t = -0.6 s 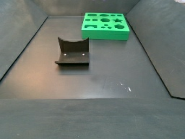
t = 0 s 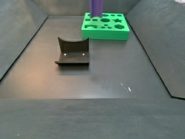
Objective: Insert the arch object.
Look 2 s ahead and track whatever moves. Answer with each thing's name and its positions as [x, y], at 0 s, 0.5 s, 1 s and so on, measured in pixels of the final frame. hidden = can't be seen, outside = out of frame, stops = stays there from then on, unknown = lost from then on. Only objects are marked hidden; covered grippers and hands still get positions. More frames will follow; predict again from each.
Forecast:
purple arch peg: [96, 8] [90, 12] [91, 13] [91, 14] [91, 15]

